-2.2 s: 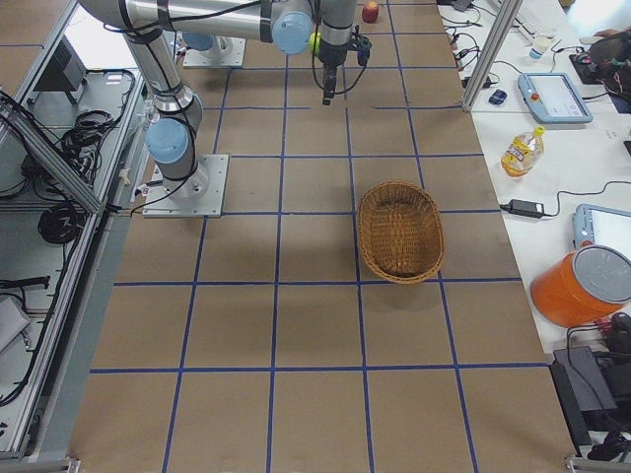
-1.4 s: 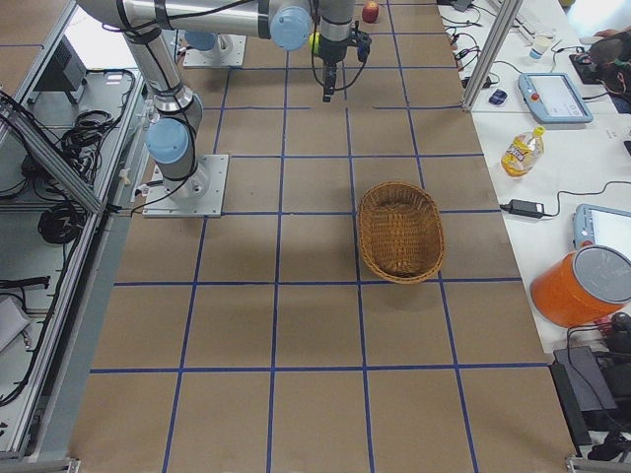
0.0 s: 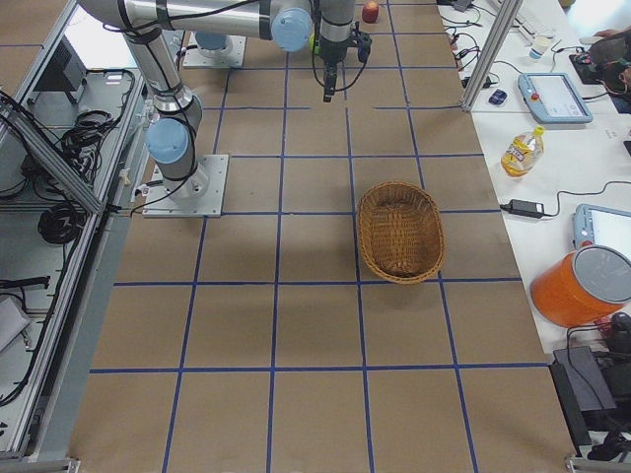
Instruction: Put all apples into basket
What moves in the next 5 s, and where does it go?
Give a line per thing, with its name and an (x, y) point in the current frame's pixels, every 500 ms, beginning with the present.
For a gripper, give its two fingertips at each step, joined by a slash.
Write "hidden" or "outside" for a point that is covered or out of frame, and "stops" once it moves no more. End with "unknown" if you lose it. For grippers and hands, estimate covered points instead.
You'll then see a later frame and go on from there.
green apple: (318, 43) hidden hidden hidden (346, 92) (347, 96) stops
robot's left gripper: (318, 32)/(317, 45) (319, 36)/(318, 48) (331, 33)/(333, 44) (338, 57)/(344, 68) (343, 83)/(350, 94) (345, 86)/(353, 98) (350, 57)/(356, 70) (342, 23)/(343, 37) (330, 4)/(327, 17) outside/(324, 6) (326, 1)/(321, 11)
robot's right gripper: (327, 81)/(327, 101) (326, 83)/(326, 104) (325, 84)/(325, 104) (326, 85)/(326, 105) (325, 84)/(325, 104) (325, 84)/(325, 105) (325, 85)/(325, 105) (343, 79)/(340, 98) (349, 77)/(344, 93) (353, 81)/(348, 96) (352, 84)/(348, 99)

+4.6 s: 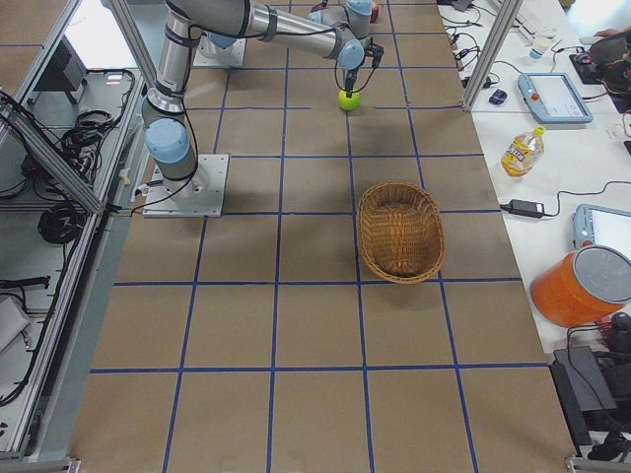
green apple: (348, 99) (348, 99) (348, 99) (348, 99) (348, 99) (350, 99) (360, 122) (377, 166) (386, 198) (391, 225) (396, 251)
dark red apple: (319, 13) (319, 13) hidden hidden hidden hidden hidden hidden hidden hidden (342, 102)
robot's left gripper: outside/(324, 7) (325, 3)/(320, 13) (321, 11)/(317, 20) (324, 12)/(321, 21) (333, 22)/(332, 32) (338, 36)/(341, 46) (338, 57)/(345, 66) (338, 88)/(345, 97) (337, 95)/(346, 104) (349, 71)/(360, 79) (359, 26)/(362, 37)
robot's right gripper: (353, 82)/(348, 97) (351, 86)/(347, 101) (349, 89)/(346, 104) (352, 85)/(348, 100) (350, 88)/(346, 103) (347, 92)/(345, 105) (358, 95)/(356, 109) (372, 143)/(375, 160) (391, 203)/(396, 223) (399, 240)/(406, 260) (397, 244)/(404, 265)

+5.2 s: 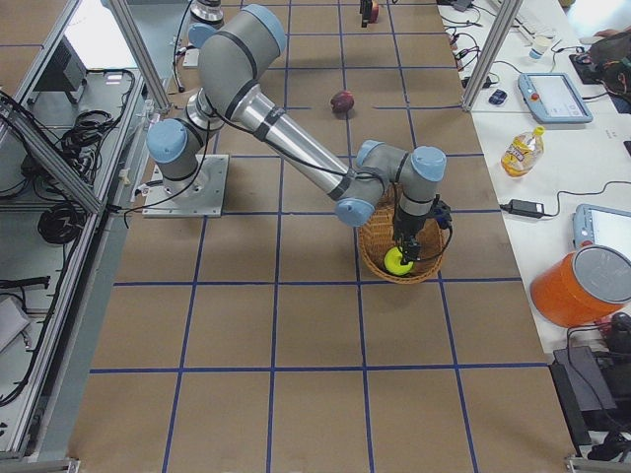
dark red apple: (342, 102) (342, 102) (342, 102) (342, 102) (342, 102) (342, 102) (342, 102) (346, 106) (354, 116) (362, 125) (378, 177)
red-yellow apple: (370, 12) hidden hidden hidden hidden hidden hidden hidden hidden hidden (341, 97)
robot's left gripper: (363, 14)/(365, 26) (376, 1)/(373, 12) (379, 2)/(375, 12) (373, 4)/(369, 14) (372, 8)/(368, 18) (372, 8)/(369, 16) (369, 13)/(367, 21) (361, 24)/(361, 33) (351, 36)/(353, 45) (341, 52)/(344, 62) (341, 83)/(344, 94)
robot's right gripper: (396, 241)/(404, 264) (389, 192)/(396, 215) (375, 107)/(377, 128) (354, 77)/(357, 95) (349, 76)/(354, 93) (345, 82)/(351, 98) (344, 88)/(349, 104) (342, 92)/(348, 108) (346, 91)/(350, 105) (360, 105)/(364, 119) (381, 169)/(386, 188)

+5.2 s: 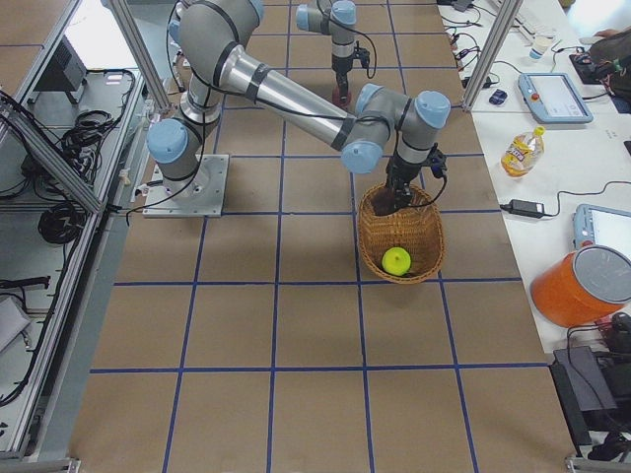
dark red apple: (385, 202) (385, 214) (385, 227) (386, 235) stops
red-yellow apple: (341, 97) (342, 99) (343, 101) (343, 102) (343, 102) (343, 102) (343, 102) (343, 102) (343, 102) (345, 102) (352, 107)
robot's left gripper: (340, 91)/(343, 102) (344, 90)/(346, 103) (343, 61)/(343, 75) (325, 10)/(322, 23) outside outside stops
robot's right gripper: (389, 193)/(394, 212) (392, 213)/(397, 233) (389, 221)/(394, 243) (385, 209)/(390, 234) (380, 131)/(379, 154) (365, 90)/(361, 108) (354, 82)/(348, 97) (349, 86)/(344, 100) (345, 91)/(340, 105) (346, 94)/(340, 107) (355, 92)/(349, 103)

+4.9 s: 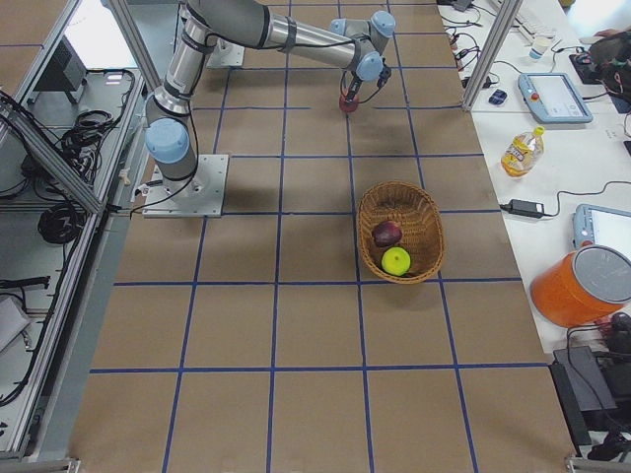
red-yellow apple: (349, 102) (363, 134) (378, 167) (389, 193) (389, 202) (390, 208) stops
robot's right gripper: (352, 93)/(346, 104) (372, 99)/(366, 112) (383, 151)/(382, 168) (390, 187)/(391, 204) (391, 194)/(391, 211) (391, 183)/(392, 206) (381, 132)/(385, 152) (359, 84)/(362, 103) (330, 69)/(330, 89) (321, 68)/(321, 88) (326, 64)/(326, 84)

